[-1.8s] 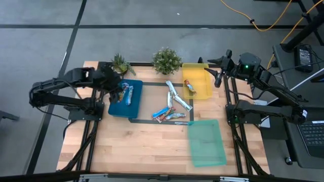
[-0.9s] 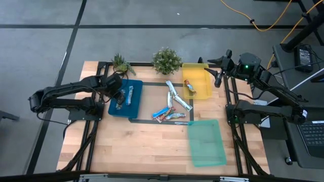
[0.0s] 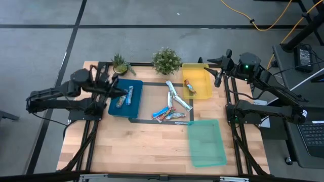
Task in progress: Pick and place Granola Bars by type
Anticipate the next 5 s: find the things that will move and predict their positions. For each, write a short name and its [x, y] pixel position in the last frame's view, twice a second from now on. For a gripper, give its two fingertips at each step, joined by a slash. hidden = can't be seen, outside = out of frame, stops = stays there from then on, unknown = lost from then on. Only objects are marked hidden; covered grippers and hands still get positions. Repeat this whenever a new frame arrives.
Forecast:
robot's left gripper: [129, 92]/[129, 92] [122, 100]/[122, 100] [122, 91]/[122, 91] [128, 98]/[128, 98] stops
robot's right gripper: [204, 67]/[207, 60] [201, 66]/[204, 59] [201, 66]/[204, 59] [201, 66]/[204, 59] [201, 66]/[204, 59] [193, 72]/[195, 66] [181, 90]/[182, 80] [171, 106]/[170, 94] [174, 119]/[176, 109] [177, 121]/[182, 113] [178, 118]/[182, 111]

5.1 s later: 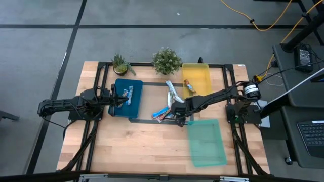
light blue and white granola bar: [175, 116] [174, 116] [168, 112] [162, 98] [176, 79] [196, 59] [199, 58] [196, 72] [196, 76] [196, 77] [196, 79]
robot's right gripper: [178, 118]/[181, 113] [179, 117]/[180, 116] [172, 113]/[172, 112] [165, 97]/[165, 96] [186, 78]/[187, 76] [204, 62]/[205, 61] [205, 61]/[205, 60] [202, 75]/[202, 74] [201, 77]/[201, 76] [200, 77]/[201, 76] [201, 81]/[202, 81]

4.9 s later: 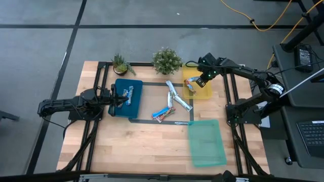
robot's right gripper: [201, 80]/[202, 79] [201, 83]/[202, 82] [201, 83]/[202, 82] [201, 83]/[202, 82] [200, 82]/[202, 80] [196, 76]/[197, 74] [192, 92]/[192, 89] [184, 105]/[185, 103] [182, 109]/[183, 105] [180, 113]/[184, 107] [181, 111]/[186, 106]

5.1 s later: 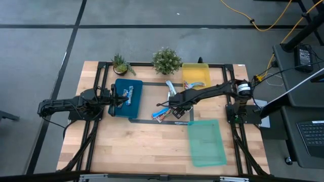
white and silver granola bar: [183, 103] [183, 103] [183, 103] [183, 103] [183, 103] [181, 104] [178, 98] [188, 95] [201, 108] [204, 122] [204, 132]
robot's right gripper: [181, 111]/[187, 106] [182, 110]/[187, 106] [183, 108]/[188, 103] [181, 106]/[186, 102] [182, 106]/[185, 104] [182, 107]/[182, 106] [178, 100]/[178, 99] [190, 96]/[190, 95] [204, 109]/[204, 108] [208, 119]/[208, 118] [204, 137]/[204, 136]

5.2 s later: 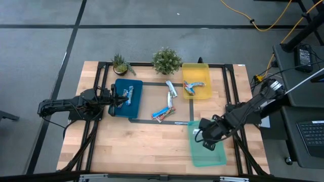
robot's right gripper: [206, 137]/[207, 136] [205, 138]/[206, 137] [204, 134]/[205, 134] [206, 133]/[206, 132] [203, 136]/[206, 132] [198, 123]/[200, 118] [187, 110]/[189, 105] [180, 100]/[181, 95] [174, 87]/[176, 83] [170, 85]/[172, 81] [166, 86]/[171, 80]

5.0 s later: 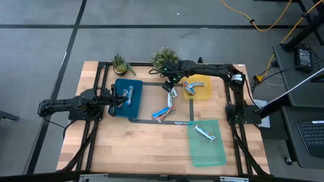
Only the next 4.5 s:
white and silver granola bar: [172, 89] [172, 89] [172, 89] [172, 89] [174, 87] [178, 83] [185, 90] [194, 100] [200, 112] [203, 127]
robot's right gripper: [167, 86]/[171, 80] [168, 88]/[173, 82] [169, 89]/[173, 84] [169, 89]/[171, 86] [170, 86]/[171, 85] [177, 81]/[178, 80] [183, 89]/[184, 88] [194, 100]/[194, 99] [201, 118]/[201, 116] [204, 129]/[205, 127]

